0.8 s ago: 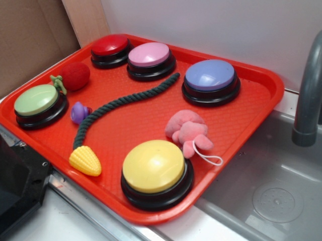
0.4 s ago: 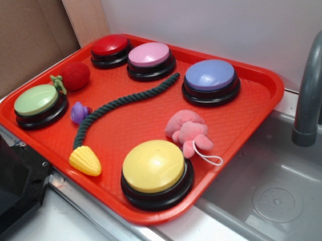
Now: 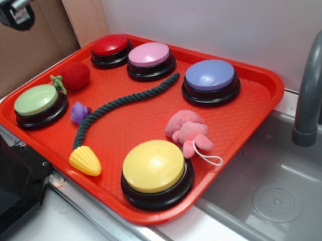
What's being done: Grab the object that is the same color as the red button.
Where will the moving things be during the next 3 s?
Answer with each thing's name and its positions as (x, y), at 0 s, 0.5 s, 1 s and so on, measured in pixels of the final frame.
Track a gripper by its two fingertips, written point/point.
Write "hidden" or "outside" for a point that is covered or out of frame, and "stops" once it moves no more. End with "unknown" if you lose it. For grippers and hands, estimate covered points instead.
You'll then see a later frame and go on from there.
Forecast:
red plush strawberry: (72, 77) (72, 77) (72, 77) (72, 77) (71, 77) (66, 78) (63, 72)
robot's right gripper: (1, 13)/(26, 23) (28, 42)/(56, 49) (50, 57)/(78, 64) (60, 74)/(86, 81) (61, 78)/(87, 85) (59, 81)/(81, 86) (61, 80)/(77, 83)

